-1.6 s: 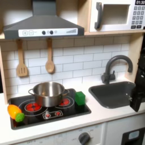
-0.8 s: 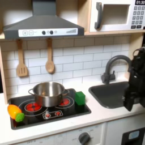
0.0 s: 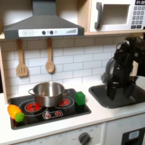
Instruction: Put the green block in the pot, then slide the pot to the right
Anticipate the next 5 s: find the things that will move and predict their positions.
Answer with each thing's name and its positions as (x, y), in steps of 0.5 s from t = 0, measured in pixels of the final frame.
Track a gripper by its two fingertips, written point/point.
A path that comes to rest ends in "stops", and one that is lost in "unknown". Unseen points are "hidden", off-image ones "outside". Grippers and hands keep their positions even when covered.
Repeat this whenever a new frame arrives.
gripper: (112, 99)/(125, 96) (103, 95)/(116, 93) (95, 91)/(107, 89) (89, 89)/(100, 87) (83, 88)/(95, 87) (79, 89)/(90, 87) (76, 92)/(87, 90) (74, 95)/(85, 93) (73, 98)/(84, 96) (75, 99)/(86, 98) (74, 102)/(85, 100)

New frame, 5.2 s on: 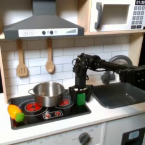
green block: (80, 99) (81, 98) (81, 96) (81, 93) (75, 83) (67, 77) (59, 77) (54, 78) (53, 80) (47, 92) (44, 96)
gripper: (74, 102)/(85, 101) (76, 102)/(82, 101) (76, 102)/(82, 101) (76, 96)/(82, 95) (71, 86)/(77, 85) (60, 80)/(66, 79) (52, 80)/(58, 79) (47, 80)/(53, 79) (46, 80)/(52, 79) (43, 82)/(54, 80) (43, 85)/(54, 84)

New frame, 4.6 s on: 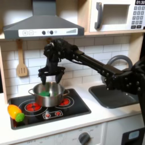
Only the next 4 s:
green block: (45, 96) (44, 96) (44, 96) (45, 97) (52, 98) (59, 99) (65, 100) (70, 100) (70, 101)
steel pot: (49, 94) (50, 94) (50, 95) (52, 95) (58, 96) (64, 97) (71, 98) (76, 99) (76, 99)
gripper: (43, 82)/(55, 81) (43, 87)/(54, 85) (44, 93)/(56, 91) (49, 96)/(60, 95) (56, 96)/(68, 94) (63, 96)/(74, 94) (70, 96)/(82, 95) (74, 96)/(86, 95) (75, 96)/(86, 95)

